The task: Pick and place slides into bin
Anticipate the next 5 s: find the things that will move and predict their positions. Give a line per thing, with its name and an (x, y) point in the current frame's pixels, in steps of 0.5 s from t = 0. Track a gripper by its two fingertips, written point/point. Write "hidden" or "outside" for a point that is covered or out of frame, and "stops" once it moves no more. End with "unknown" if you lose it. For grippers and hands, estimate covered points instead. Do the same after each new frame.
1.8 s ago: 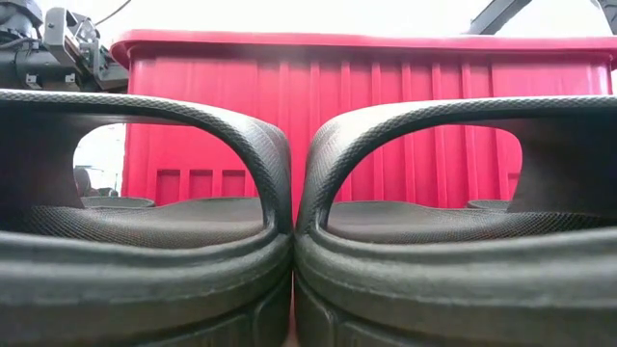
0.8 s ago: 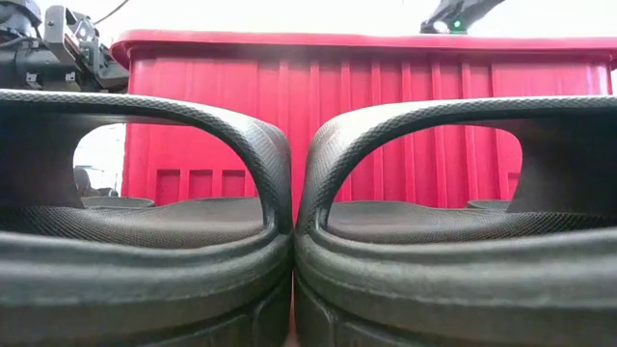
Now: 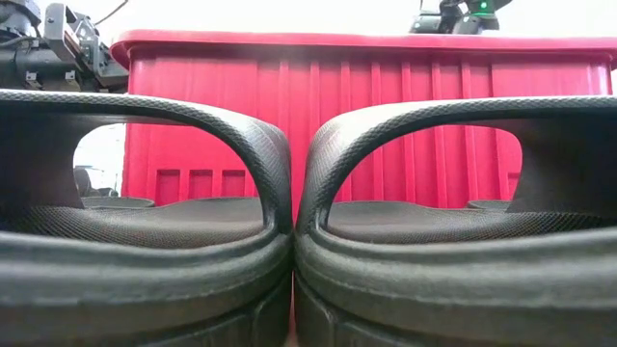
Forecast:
left gripper: (164, 83)/(154, 77) (164, 83)/(154, 77) (164, 83)/(154, 77) (164, 84)/(154, 78) (164, 84)/(154, 78) (164, 82)/(154, 76) (164, 79)/(154, 73) (164, 81)/(154, 75) (141, 8)/(159, 53) (112, 1)/(143, 33) outside
right gripper: (434, 111)/(463, 111) (463, 92)/(511, 92) (496, 72)/(540, 72) (521, 65)/(547, 65) (516, 58)/(550, 58) (487, 38)/(520, 40) outside outside outside outside outside

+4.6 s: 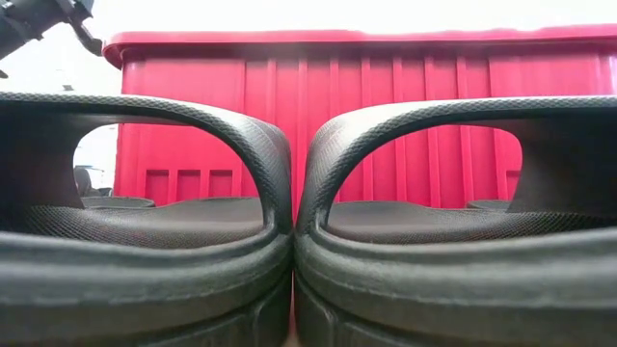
left gripper: (106, 0)/(140, 29) outside outside outside outside outside outside (612, 0)/(593, 2) (612, 0)/(590, 55) (613, 14)/(591, 128) (615, 50)/(598, 178)
right gripper: outside (506, 32)/(569, 43) (531, 30)/(575, 42) (550, 28)/(580, 40) (550, 28)/(580, 40) (556, 28)/(585, 40) (580, 26)/(603, 39) (581, 26)/(603, 39) (581, 26)/(603, 39) (581, 26)/(603, 39) outside

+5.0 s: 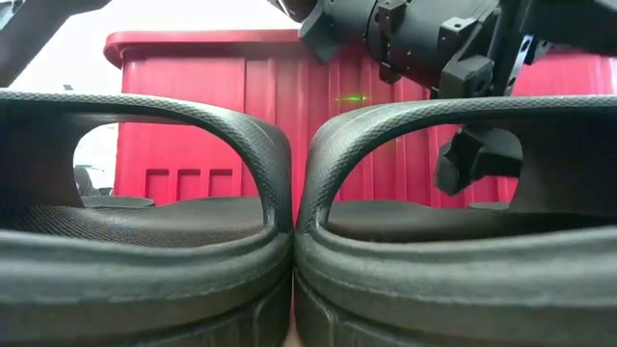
black slide sandal: (595, 220) (583, 130) hidden hidden (300, 15) hidden hidden hidden hidden hidden hidden
left gripper: (615, 50)/(598, 178) (615, 5)/(612, 63) outside outside outside (302, 75)/(292, 80) (311, 111)/(302, 116) (304, 130)/(294, 135) outside outside outside
right gripper: outside outside (595, 26)/(612, 39) (588, 26)/(609, 39) (577, 26)/(601, 38) (569, 26)/(593, 37) (569, 26)/(593, 37) (569, 26)/(593, 37) (569, 25)/(593, 37) (565, 23)/(590, 36) (556, 18)/(582, 36)

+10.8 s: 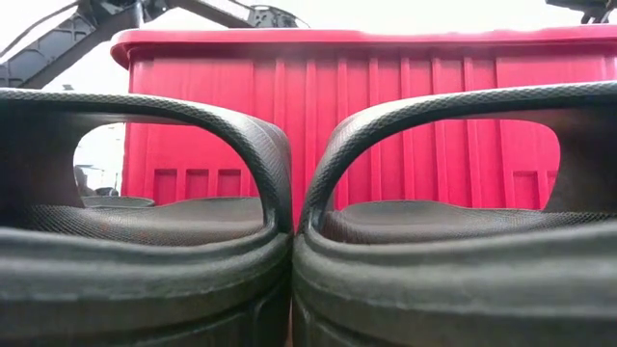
left gripper: outside outside outside (308, 96)/(265, 106) outside outside outside outside (424, 0)/(434, 46) (427, 40)/(410, 146) (470, 66)/(445, 213)

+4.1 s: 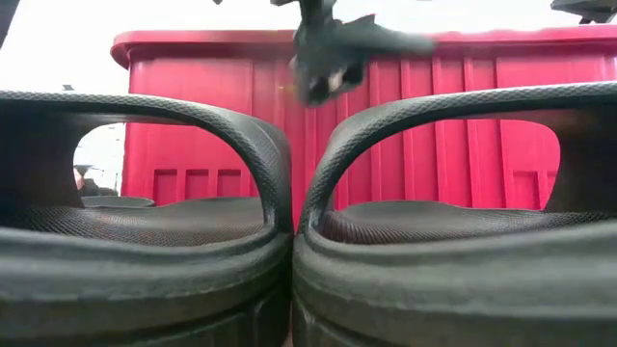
black slide sandal: (472, 230) (472, 230) (472, 230) hidden hidden hidden (274, 19) (286, 46) hidden hidden hidden
left gripper: (424, 0)/(434, 46) (427, 50)/(404, 172) (481, 69)/(455, 224) outside outside outside outside (280, 50)/(270, 56) (280, 111)/(270, 116) outside outside
right gripper: (550, 6)/(576, 33) (550, 6)/(576, 33) (550, 6)/(576, 33) (550, 6)/(576, 33) (550, 6)/(576, 33) (549, 8)/(575, 34) (545, 18)/(574, 38) (540, 15)/(569, 37) stops

